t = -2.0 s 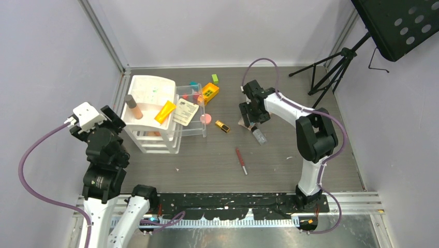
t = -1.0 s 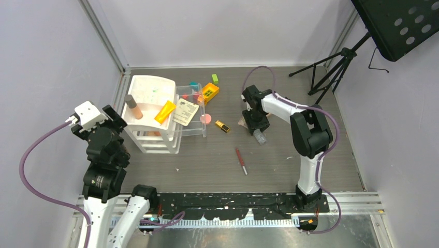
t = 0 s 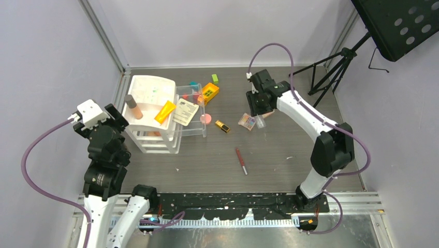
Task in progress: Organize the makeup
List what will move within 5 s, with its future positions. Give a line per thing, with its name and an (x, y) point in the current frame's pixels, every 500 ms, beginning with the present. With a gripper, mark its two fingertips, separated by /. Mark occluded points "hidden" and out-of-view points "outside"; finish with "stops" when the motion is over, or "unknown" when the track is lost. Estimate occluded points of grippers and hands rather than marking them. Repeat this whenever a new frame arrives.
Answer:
clear bottle with black cap: (259, 119) (248, 112) (222, 108) (201, 108) (193, 114) (194, 117) (195, 119) (195, 120) (195, 120) (195, 118) (185, 109)
robot's right gripper: (253, 115)/(261, 113) (243, 104)/(251, 102) (219, 101)/(226, 100) (196, 100)/(203, 100) (186, 108)/(193, 107) (187, 113)/(194, 112) (187, 115)/(194, 112) (188, 116)/(195, 113) (187, 116)/(195, 113) (186, 114)/(194, 111) (184, 108)/(192, 105)

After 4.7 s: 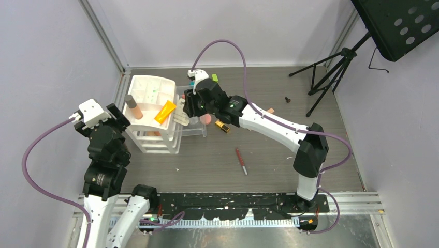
clear bottle with black cap: (193, 115) (177, 104) (161, 92) (151, 96) (145, 105) (144, 109) stops
robot's right gripper: (185, 110)/(193, 106) (185, 105)/(192, 102) (164, 86)/(171, 81) (143, 103)/(148, 96) (138, 105)/(142, 98) (138, 110)/(142, 103) (138, 111)/(142, 102) (137, 112)/(143, 100) (138, 109)/(145, 93) (163, 107)/(173, 92) (216, 80)/(232, 75)

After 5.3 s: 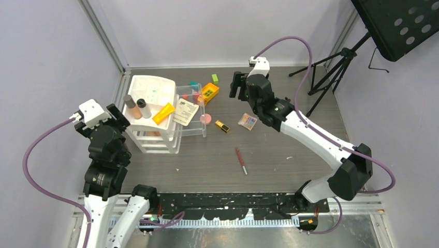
robot's right gripper: (233, 85)/(250, 85) (238, 101)/(256, 102) (238, 106)/(256, 109) (240, 104)/(257, 110) (239, 108)/(255, 115) (239, 110)/(255, 117) (240, 113)/(255, 120) (241, 116)/(256, 123) (242, 118)/(257, 125) (243, 119)/(256, 125) (247, 112)/(261, 117)

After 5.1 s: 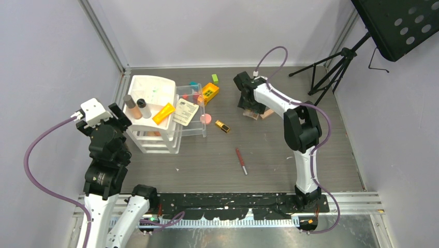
colorful eyeshadow palette: (252, 112) (245, 98) (223, 94) (203, 98) (192, 114) (191, 122) stops
robot's right gripper: (247, 109)/(261, 113) (240, 95)/(254, 98) (220, 82)/(236, 83) (197, 97)/(213, 91) (188, 116)/(198, 104) (187, 124)/(193, 109) (188, 124)/(193, 108) (187, 123)/(194, 106) (198, 102)/(212, 88) (233, 114)/(247, 110) (221, 124)/(233, 120)

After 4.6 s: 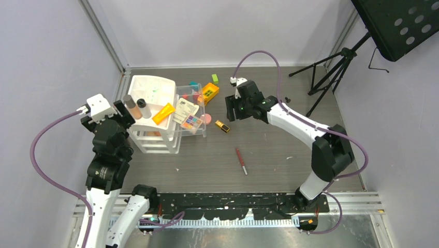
robot's right gripper: (229, 117)/(241, 113) (217, 121)/(231, 117) (205, 114)/(220, 110) (201, 116)/(214, 111) (198, 119)/(211, 112) (203, 119)/(214, 114) (213, 118)/(223, 113) (216, 93)/(228, 90) (190, 91)/(199, 82) (178, 106)/(184, 96) (174, 106)/(183, 92)

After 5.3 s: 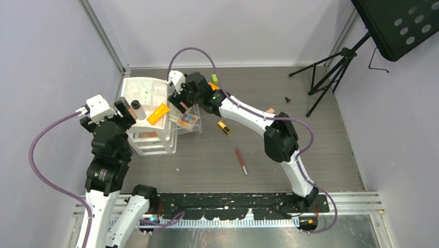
black and gold lipstick: (224, 127) (224, 127) (224, 127) (224, 127) (224, 127) (224, 127) (224, 127) hidden (234, 109) (231, 112) (225, 114)
robot's left gripper: (101, 116)/(121, 106) (101, 116)/(121, 106) (101, 116)/(121, 106) (101, 116)/(121, 106) (101, 116)/(121, 106) (101, 116)/(121, 106) (101, 116)/(121, 106) (123, 88)/(148, 85) (177, 90)/(193, 92) (215, 106)/(227, 107) (222, 107)/(229, 107)
robot's right gripper: (175, 105)/(184, 91) (184, 94)/(196, 79) (220, 90)/(235, 84) (223, 118)/(233, 112) (223, 129)/(231, 124) (226, 133)/(234, 128) (226, 132)/(230, 130) (234, 117)/(238, 115) (236, 119)/(240, 115) (231, 121)/(234, 116) (228, 122)/(231, 117)

